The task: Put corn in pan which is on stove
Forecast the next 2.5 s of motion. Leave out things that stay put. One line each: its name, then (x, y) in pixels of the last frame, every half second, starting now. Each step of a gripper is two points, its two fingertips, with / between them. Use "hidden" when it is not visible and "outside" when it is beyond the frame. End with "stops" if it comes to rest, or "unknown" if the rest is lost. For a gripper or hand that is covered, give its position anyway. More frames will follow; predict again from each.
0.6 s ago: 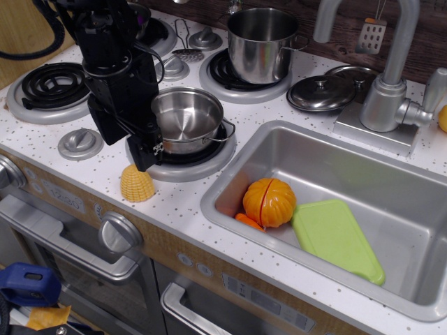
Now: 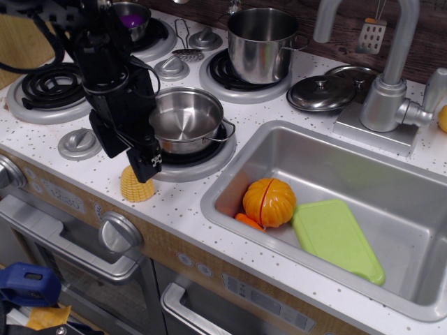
yellow toy corn: (137, 184) (138, 184) (142, 186) (140, 132) (166, 103) (172, 108)
black robot gripper: (111, 156)/(142, 181) (117, 170)/(146, 192) (126, 184)/(147, 199) (124, 128)/(146, 144) (153, 102)/(169, 116) (156, 106)/(174, 121)

